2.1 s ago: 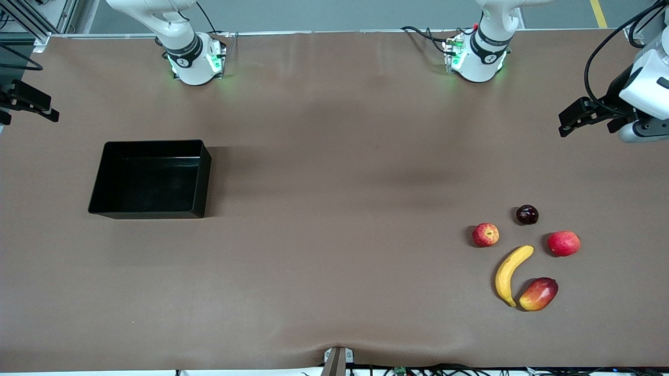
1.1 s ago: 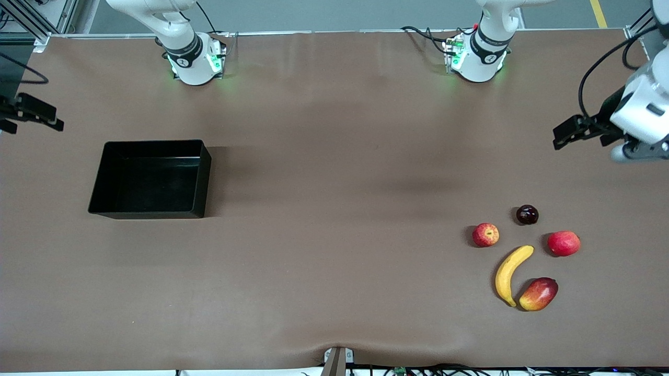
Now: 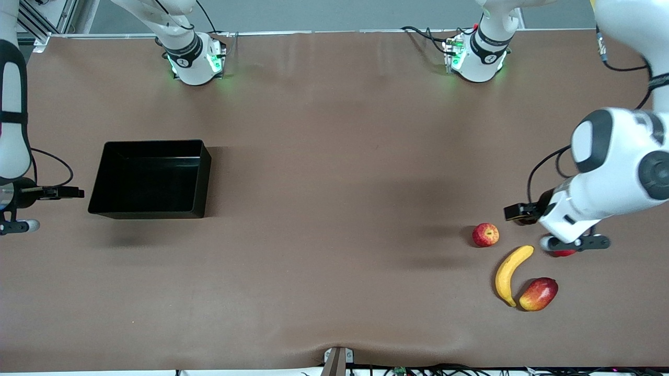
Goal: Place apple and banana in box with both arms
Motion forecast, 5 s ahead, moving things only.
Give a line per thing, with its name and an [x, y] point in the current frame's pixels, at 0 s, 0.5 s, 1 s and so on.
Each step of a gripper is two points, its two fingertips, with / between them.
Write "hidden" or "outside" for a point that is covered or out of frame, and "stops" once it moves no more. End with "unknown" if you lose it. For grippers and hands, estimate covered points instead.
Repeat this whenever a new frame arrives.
black box: [151, 180] [151, 180] [151, 180] [151, 177] [173, 179] [199, 183] [262, 186] [322, 188] [358, 182] [372, 180] [373, 181]
red-yellow apple: [485, 235] [485, 235] [485, 235] [485, 235] [486, 236] [486, 237] [486, 239] [475, 234] [456, 230] [433, 223] [418, 212]
robot's left gripper: [507, 217]/[541, 216] [486, 225]/[516, 229] [480, 229]/[510, 234] [475, 232]/[504, 233] [475, 235]/[502, 236] [477, 236]/[496, 237] [477, 239]/[497, 240] [466, 234]/[486, 233] [448, 233]/[469, 229] [418, 225]/[438, 218] [410, 218]/[430, 211]
robot's right gripper: [50, 195]/[80, 194] [67, 191]/[94, 189] [86, 185]/[102, 184] [100, 182]/[101, 182] [98, 177]/[100, 177] [140, 183]/[142, 183] [205, 183]/[206, 183] [270, 183]/[272, 183] [308, 180]/[309, 180] [319, 183]/[326, 183] [263, 200]/[292, 204]

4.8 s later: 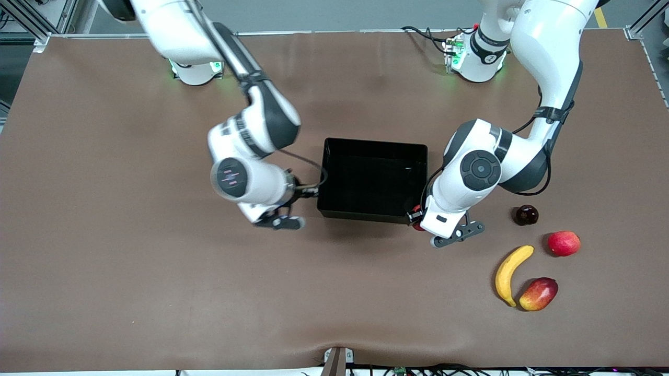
red-yellow apple: [421, 218] [412, 203] [401, 191] [397, 183] hidden hidden hidden [396, 171] stops
robot's left gripper: [412, 222]/[432, 215] [405, 204]/[425, 198] [392, 192]/[411, 187] [388, 184]/[407, 180] [385, 178]/[403, 174] [388, 175]/[406, 172] [385, 175]/[406, 171] [392, 191]/[421, 183] [453, 213]/[487, 207] [487, 234]/[519, 238] [487, 248]/[518, 255]
robot's right gripper: [295, 193]/[316, 194] [209, 210]/[239, 216] [95, 194]/[129, 199] [33, 144]/[75, 145] [23, 118]/[66, 120] [22, 123]/[66, 124] [5, 123]/[49, 120] [13, 115]/[56, 111] [8, 113]/[54, 109] stops

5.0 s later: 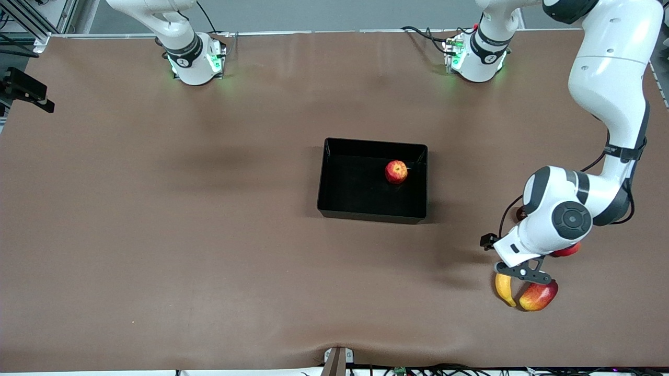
yellow banana: [510, 275] [510, 275] [510, 275] [510, 275] [508, 277] [495, 274] [457, 250] [413, 217] [379, 187] [365, 182] [359, 180]
robot's left gripper: [487, 248]/[518, 256] [498, 257]/[527, 270] [495, 259]/[523, 272] [496, 261]/[518, 271] [501, 268]/[512, 274] [488, 263]/[500, 269] [447, 240]/[459, 244] [394, 199]/[406, 201] [359, 173]/[371, 174] [353, 177]/[364, 178] [347, 175]/[358, 177]
robot's right gripper: [5, 112]/[52, 109] [3, 111]/[49, 109] [2, 111]/[48, 109] outside/[44, 108] outside/[44, 108] outside/[43, 108] outside/[42, 108] outside/[39, 107] stops

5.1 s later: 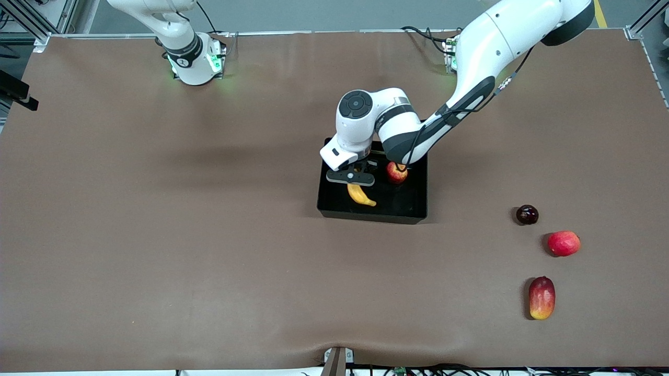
robot's left gripper: [347, 175]/[357, 176] [345, 181]/[355, 182] [348, 182]/[358, 183] [342, 184]/[364, 186] [347, 196]/[376, 196] [371, 193]/[405, 190] [430, 207]/[467, 203] [493, 212]/[531, 206] [512, 205]/[553, 201] [528, 199]/[570, 194] [527, 196]/[569, 191]

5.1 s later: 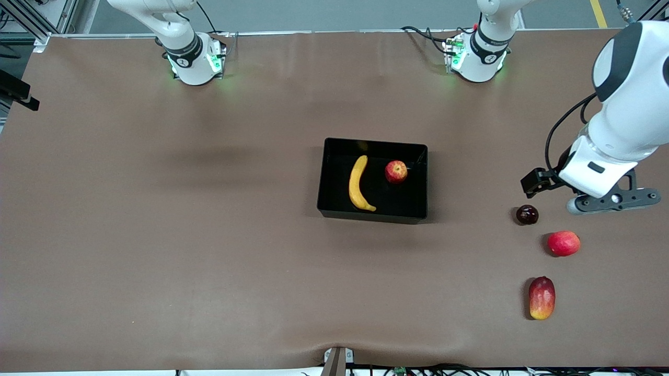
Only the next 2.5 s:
robot's left gripper: [529, 194]/[571, 190] [538, 188]/[581, 182] [545, 180]/[589, 173] [556, 156]/[601, 154] [571, 126]/[616, 127] [566, 115]/[611, 115]

